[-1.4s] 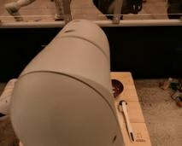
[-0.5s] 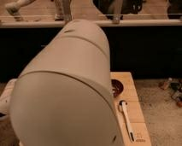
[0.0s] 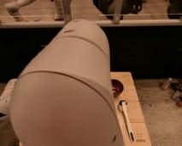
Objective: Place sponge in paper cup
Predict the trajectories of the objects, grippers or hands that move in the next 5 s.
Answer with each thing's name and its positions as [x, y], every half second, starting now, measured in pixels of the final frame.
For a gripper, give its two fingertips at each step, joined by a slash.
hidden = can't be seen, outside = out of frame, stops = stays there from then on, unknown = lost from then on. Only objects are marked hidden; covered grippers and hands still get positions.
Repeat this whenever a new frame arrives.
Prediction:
robot's right gripper: [36, 111]/[45, 131] [36, 111]/[45, 131] [36, 111]/[45, 131] [36, 111]/[45, 131] [36, 111]/[45, 131] [36, 111]/[45, 131] [36, 111]/[45, 131] [36, 111]/[45, 131] [36, 111]/[44, 131] [32, 115]/[40, 133] [31, 116]/[38, 135]

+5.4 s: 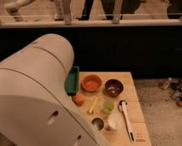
robot's right gripper: [31, 117]/[37, 136] [29, 117]/[36, 135] [30, 117]/[36, 133] [32, 116]/[38, 132] [34, 117]/[40, 132] [33, 118]/[39, 133] [30, 118]/[38, 133] [29, 118]/[38, 133] [29, 118]/[38, 132] [31, 116]/[39, 131] [33, 119]/[39, 128]

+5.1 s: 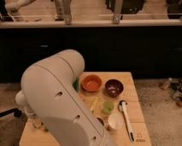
robot's right gripper: [34, 120]/[39, 128] [35, 122]/[37, 125] [33, 121]/[35, 124] [30, 119]/[33, 122] [27, 115]/[30, 118] [30, 109]/[32, 113] [36, 104]/[38, 107] [42, 101]/[44, 105] [42, 101]/[44, 105] [45, 101]/[47, 105] [55, 101]/[57, 105]

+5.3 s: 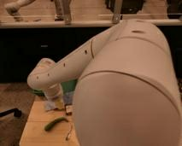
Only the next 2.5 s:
blue sponge: [69, 98] [80, 101] [87, 103] [93, 106] [99, 109] [99, 112]
robot's right gripper: [61, 101]/[62, 106] [72, 103]/[73, 107] [75, 104]/[76, 108] [85, 105]/[86, 109] [90, 109]/[91, 113] [90, 111]/[91, 116]

